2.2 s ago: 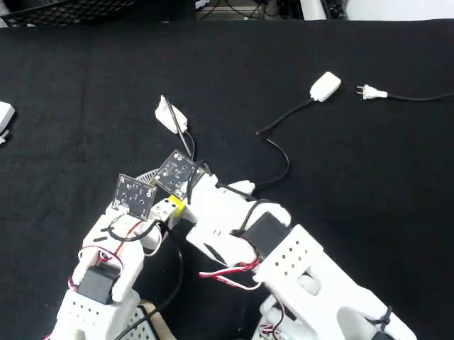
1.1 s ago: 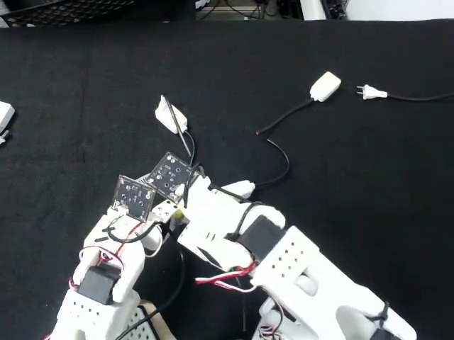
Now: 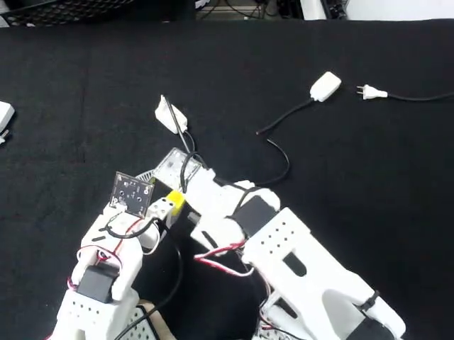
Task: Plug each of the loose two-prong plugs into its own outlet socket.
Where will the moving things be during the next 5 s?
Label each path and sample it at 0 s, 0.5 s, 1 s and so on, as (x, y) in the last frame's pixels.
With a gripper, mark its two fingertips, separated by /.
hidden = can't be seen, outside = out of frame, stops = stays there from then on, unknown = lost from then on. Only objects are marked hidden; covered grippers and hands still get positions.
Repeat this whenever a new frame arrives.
white outlet socket with black cord: (236, 191) hidden hidden hidden hidden (236, 191) (230, 180) (224, 171) (223, 174) (222, 177) (221, 178)
left gripper: (160, 168)/(189, 178) (160, 168)/(189, 177) (158, 167)/(187, 176) (158, 167)/(187, 176) (157, 168)/(188, 176) (149, 169)/(180, 175) (143, 167)/(174, 172) (140, 165)/(170, 169) (131, 160)/(162, 163) (123, 155)/(154, 156) (134, 150)/(163, 154)
right gripper: (189, 217)/(196, 210) (187, 200)/(194, 193) (183, 194)/(192, 187) (192, 189)/(200, 183) (218, 187)/(226, 182) (237, 186)/(245, 182) (235, 178)/(244, 174) (240, 167)/(249, 163) (263, 160)/(272, 157) (286, 154)/(295, 151) (289, 174)/(297, 171)

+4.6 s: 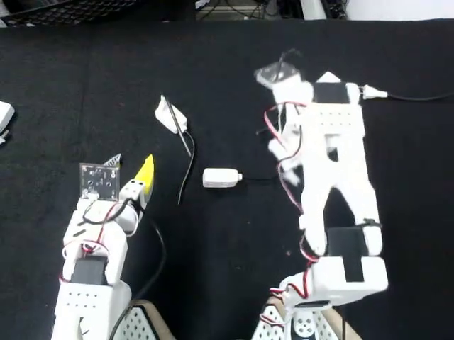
white outlet socket with black cord: (221, 178) (221, 178) (221, 178) (221, 178) (221, 178) (221, 178) (221, 178) (221, 177) (214, 180) (189, 204) (164, 228)
left gripper: (121, 154)/(152, 154) (137, 149)/(166, 153) (152, 145)/(179, 152) (201, 143)/(230, 155) (203, 133)/(229, 147) (197, 149)/(216, 172) (215, 162)/(222, 197) (214, 164)/(213, 194) (206, 171)/(203, 193) (179, 194)/(176, 216) (152, 216)/(148, 238)
right gripper: (291, 152)/(299, 150) (288, 179)/(296, 176) (285, 206)/(293, 202) stops

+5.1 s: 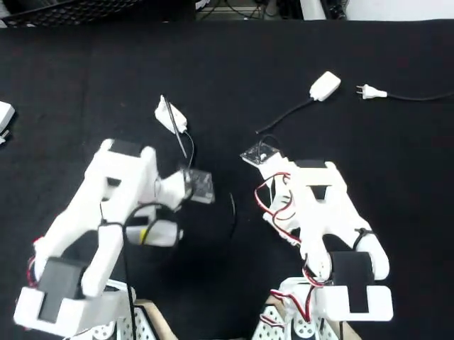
white outlet socket with black cord: (159, 233) (157, 244) (154, 253) (153, 251) (154, 242) (155, 234) (155, 228) (155, 224) (155, 223) (158, 227) (159, 237)
left gripper: (146, 221)/(143, 243) (142, 232)/(139, 256) (138, 240)/(136, 266) (139, 235)/(137, 258) (143, 224)/(140, 241) (142, 218)/(143, 233) (141, 215)/(145, 229) (143, 208)/(149, 220) (144, 200)/(150, 209) (141, 209)/(147, 218) (153, 222)/(160, 229)

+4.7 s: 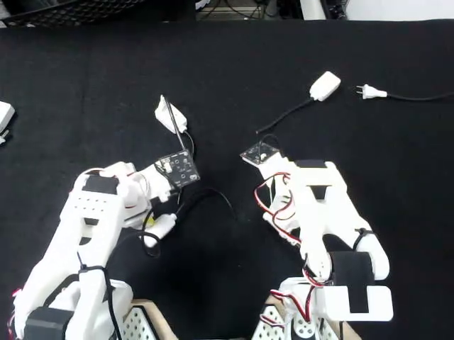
white outlet socket with black cord: (160, 230) (159, 241) (158, 250) (159, 248) (165, 252) (170, 255) (165, 253) (159, 249) (159, 249) (159, 249) (170, 268)
left gripper: (145, 216)/(151, 224) (159, 225)/(165, 232) (165, 232)/(172, 238) (146, 230)/(154, 237) (153, 241)/(160, 247) (165, 240)/(172, 246) (165, 237)/(172, 242) (159, 242)/(166, 246) (154, 244)/(161, 249) (152, 242)/(160, 246) (167, 261)/(184, 274)

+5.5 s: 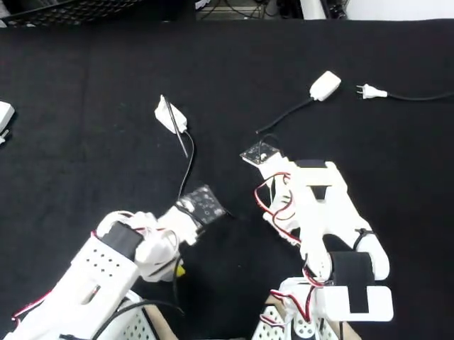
white outlet socket with black cord: hidden hidden hidden hidden (79, 203) (79, 207) (72, 205) (71, 207) (64, 206) stops
left gripper: (155, 251)/(183, 273) (146, 249)/(169, 267) (116, 231)/(136, 246) (70, 202)/(89, 216) (65, 199)/(84, 212) (68, 201)/(88, 215) (63, 198)/(87, 212) (51, 211)/(79, 223) (29, 222)/(60, 232) (5, 210)/(31, 216) (30, 197)/(48, 203)

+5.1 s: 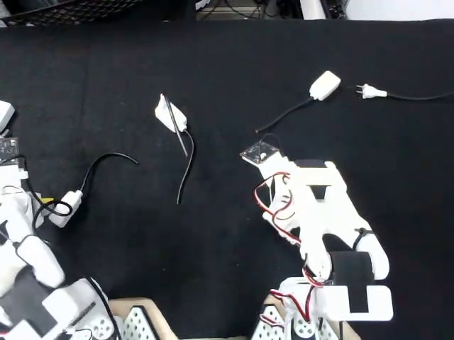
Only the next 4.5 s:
white outlet socket with black cord: (66, 208) (89, 215) (105, 216) (130, 217) (149, 216) (152, 223) (150, 228) (165, 226) (181, 215) (187, 195)
left gripper: (38, 195)/(54, 200) (76, 199)/(85, 202) (94, 201)/(102, 204) (117, 203)/(125, 206) (130, 200)/(138, 204) (124, 195)/(131, 198) (125, 212)/(132, 214) (147, 224)/(155, 227) (172, 209)/(181, 213) (175, 181)/(187, 191)

